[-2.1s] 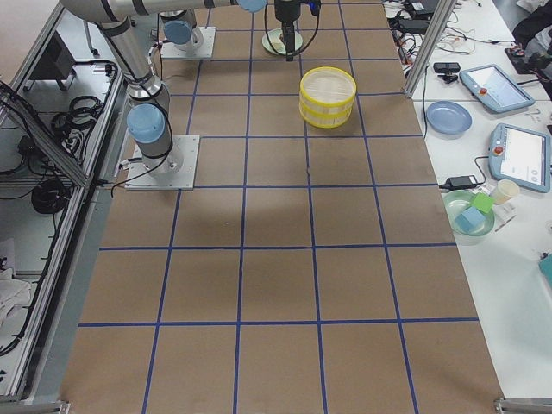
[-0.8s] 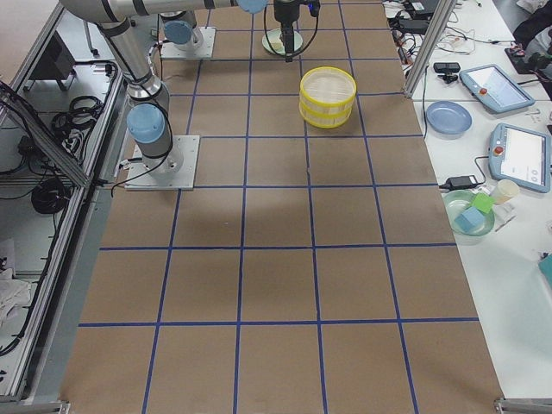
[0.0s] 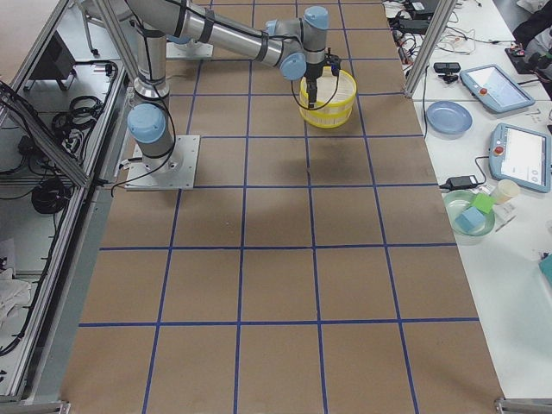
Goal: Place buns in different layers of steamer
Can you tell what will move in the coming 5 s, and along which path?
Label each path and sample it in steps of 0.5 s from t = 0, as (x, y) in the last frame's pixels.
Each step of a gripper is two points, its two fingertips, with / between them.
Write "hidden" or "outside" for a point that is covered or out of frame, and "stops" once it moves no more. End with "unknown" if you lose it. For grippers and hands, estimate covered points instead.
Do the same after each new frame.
yellow upper steamer layer: (328, 90) (322, 79) (316, 69) (311, 63) (306, 63) (302, 63) (299, 62) stops
yellow lower steamer layer: (326, 106) (321, 105) (316, 103) stops
robot's left gripper: outside outside/(283, 4) (282, 13)/(284, 22) (278, 29)/(280, 38) (276, 36)/(277, 45) (274, 39)/(275, 47) (275, 43)/(276, 45) (289, 32)/(289, 33) (303, 29)/(304, 30) (313, 47)/(313, 47) (315, 68)/(316, 68)
robot's right gripper: (309, 94)/(310, 108) (315, 103)/(316, 111) (317, 94)/(317, 96) (311, 74)/(311, 76) (299, 84)/(299, 86) (297, 85)/(297, 87) (297, 85)/(296, 87) (293, 84)/(293, 86) stops

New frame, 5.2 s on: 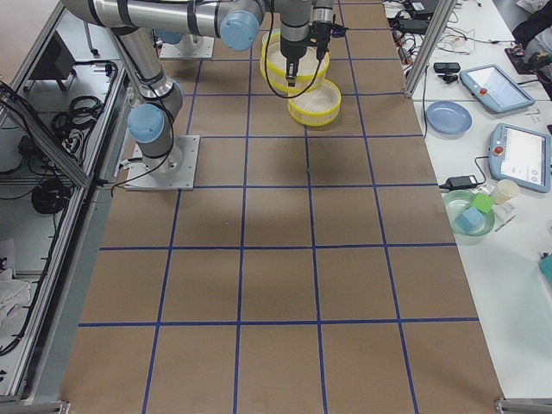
yellow upper steamer layer: (295, 61) (295, 61) (294, 61) (294, 61) (290, 63) (298, 71) (307, 82) (315, 90) stops
robot's left gripper: (316, 75)/(316, 75) (315, 78)/(319, 78) (314, 73)/(323, 74) (315, 60)/(321, 65) (307, 30)/(309, 38) (293, 18)/(290, 24) (285, 26)/(283, 32) (287, 33)/(286, 40) (286, 37)/(285, 42) (286, 38)/(286, 40) (295, 32)/(295, 33)
robot's right gripper: (292, 84)/(292, 85) (292, 84)/(291, 86) (292, 84)/(291, 86) (290, 85)/(290, 87) (288, 86)/(287, 88) (292, 90)/(291, 91) (312, 95)/(312, 96) (318, 99)/(318, 101) (317, 103)/(317, 104) (317, 106)/(317, 107) (317, 108)/(317, 111)

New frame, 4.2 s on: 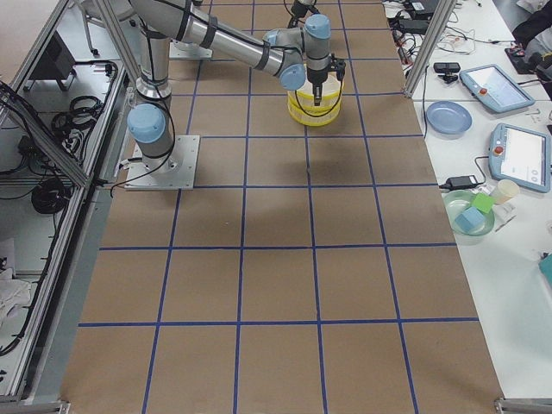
brown bun: hidden hidden hidden hidden (313, 50) (314, 57) (316, 71) (320, 83) (325, 96) stops
robot's left gripper: (284, 40)/(284, 42) (289, 36)/(289, 37) (299, 31)/(299, 31) (304, 32)/(304, 33) (311, 43)/(312, 43) (311, 59)/(312, 59) (316, 71)/(318, 71) (317, 70)/(324, 68) (318, 59)/(329, 57) (315, 39)/(322, 43) (305, 3)/(305, 13)
robot's right gripper: (317, 104)/(317, 105) (317, 107)/(317, 108) (318, 103)/(319, 109) (311, 65)/(314, 80) (293, 43)/(296, 58) (298, 41)/(300, 57) (297, 44)/(299, 60) stops

